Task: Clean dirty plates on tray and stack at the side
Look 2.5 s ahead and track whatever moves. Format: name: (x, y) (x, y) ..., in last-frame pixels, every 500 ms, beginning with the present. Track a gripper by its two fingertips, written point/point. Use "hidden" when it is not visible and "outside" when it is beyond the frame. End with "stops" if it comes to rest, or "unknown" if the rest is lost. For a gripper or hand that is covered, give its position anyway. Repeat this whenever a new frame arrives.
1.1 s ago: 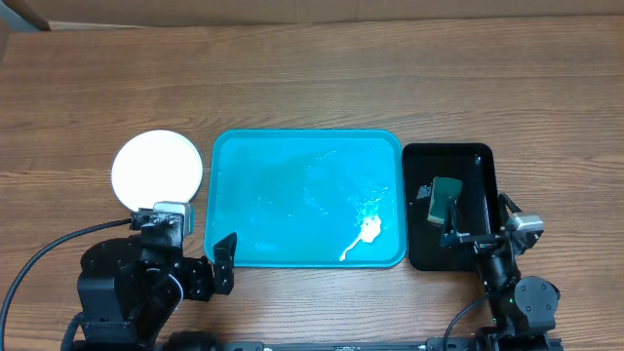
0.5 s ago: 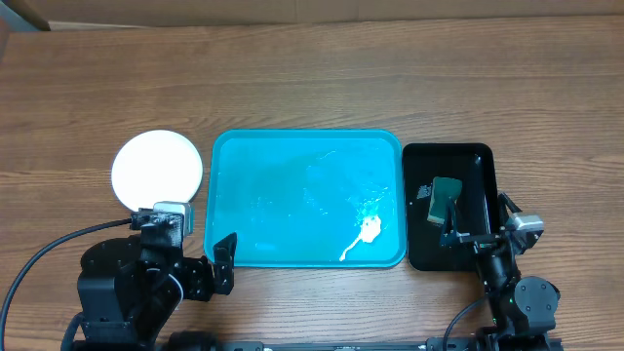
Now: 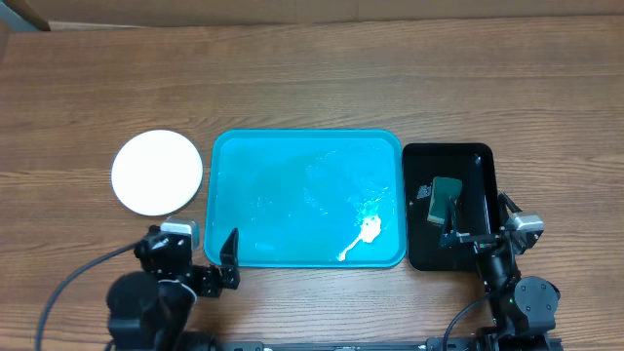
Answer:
robot's left gripper: (179, 223)/(234, 229) (179, 197)/(234, 204) (184, 202)/(237, 207) stops

